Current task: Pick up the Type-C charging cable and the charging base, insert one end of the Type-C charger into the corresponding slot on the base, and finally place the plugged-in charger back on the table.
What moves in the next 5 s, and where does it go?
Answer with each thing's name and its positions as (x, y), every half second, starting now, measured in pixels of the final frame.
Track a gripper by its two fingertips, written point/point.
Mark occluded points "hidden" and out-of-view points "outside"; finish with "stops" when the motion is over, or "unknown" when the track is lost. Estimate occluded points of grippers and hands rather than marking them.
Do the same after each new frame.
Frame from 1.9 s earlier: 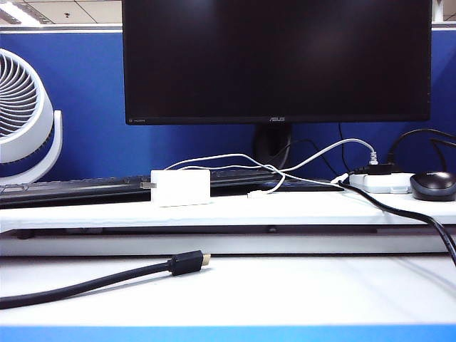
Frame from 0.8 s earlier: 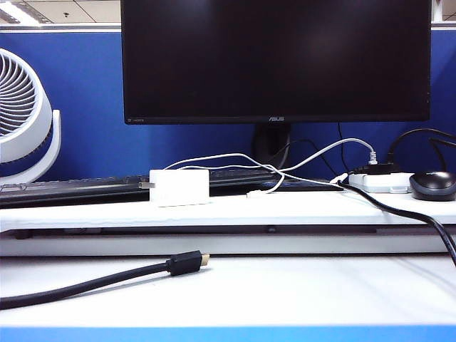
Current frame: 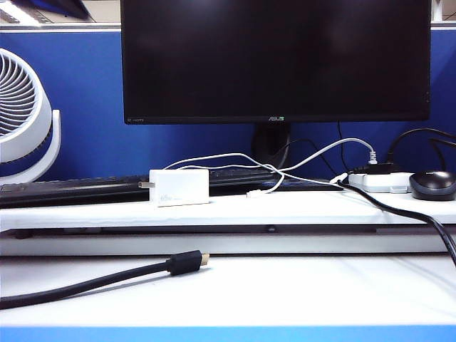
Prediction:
white charging base: (179, 187) (179, 187) (179, 187) (179, 187) (179, 187) (179, 187) (176, 185) (183, 140) (181, 40) (166, 5) (151, 0)
robot's left gripper: (92, 22)/(92, 21) (159, 80)/(160, 80) (173, 146)/(197, 146) (179, 158)/(202, 165) (180, 177)/(201, 187) (174, 193)/(192, 207) (174, 192)/(182, 200) (185, 148)/(192, 153) (184, 48)/(194, 51) outside outside
robot's right gripper: outside outside (331, 30)/(332, 31) (332, 36)/(332, 36) (332, 40)/(333, 40) (331, 49)/(332, 49) (329, 49)/(330, 50) (325, 54)/(326, 55) (299, 122)/(300, 123) (267, 125)/(268, 125) (274, 131)/(274, 131)

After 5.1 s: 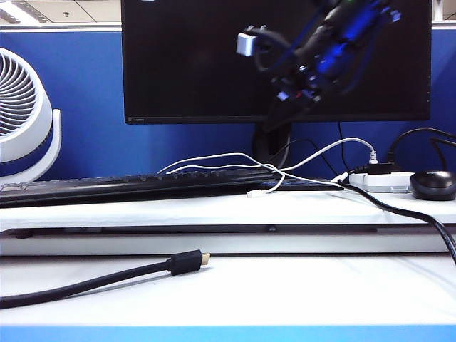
robot's right gripper: (271, 132)/(271, 132) (258, 133)/(258, 133) (254, 174)/(256, 167) (260, 199)/(258, 189) (257, 201)/(255, 191) (260, 202)/(258, 192) (265, 202)/(264, 194) (265, 202)/(263, 194) (267, 198)/(265, 190) (262, 186)/(260, 179) (262, 196)/(259, 189)

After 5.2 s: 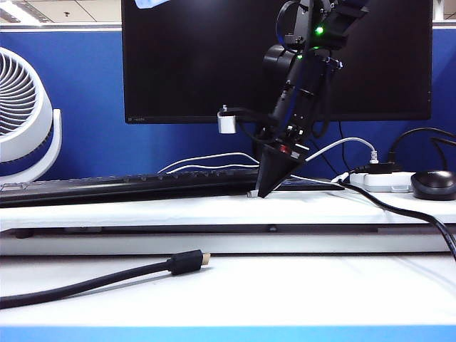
white Type-C cable: (262, 170) (262, 170) (262, 170) (262, 170) (262, 170) (262, 170) (262, 170) (263, 170) (264, 170) (265, 161) (265, 149)
robot's right gripper: (264, 201)/(261, 194) (258, 201)/(256, 195) (256, 202)/(254, 196) (258, 203)/(256, 197) (259, 204)/(257, 198) (259, 204)/(257, 198) (260, 204)/(259, 199) (260, 203)/(260, 201) (267, 199)/(267, 197) (259, 161)/(259, 160) (276, 103)/(276, 102)

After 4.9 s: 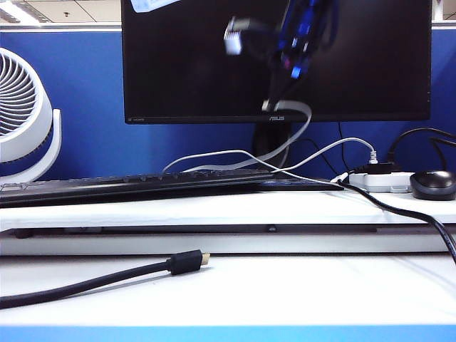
white charging base: (154, 3) (154, 3) (149, 2) (141, 0) hidden hidden hidden hidden hidden hidden hidden
white Type-C cable: (265, 151) (266, 137) (265, 132) (263, 126) (259, 124) (257, 117) (255, 110) (256, 108) (253, 117) (250, 126) (255, 116)
robot's right gripper: (272, 112)/(272, 111) (288, 60)/(288, 59) (275, 52)/(275, 51) outside outside outside outside outside outside outside outside

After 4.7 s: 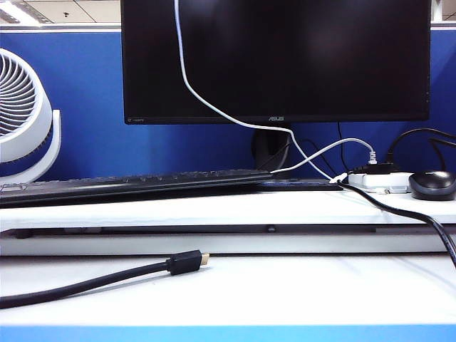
white Type-C cable: (251, 125) (258, 110) (266, 99) (244, 138) (234, 155) (232, 158) (232, 161) (232, 163) stops

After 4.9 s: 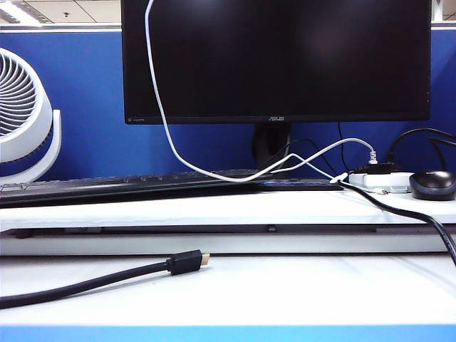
white Type-C cable: (231, 165) (230, 165) (229, 167) (229, 167) (228, 167) (228, 167) (227, 167) (227, 168) (227, 169) (227, 171) (224, 171)

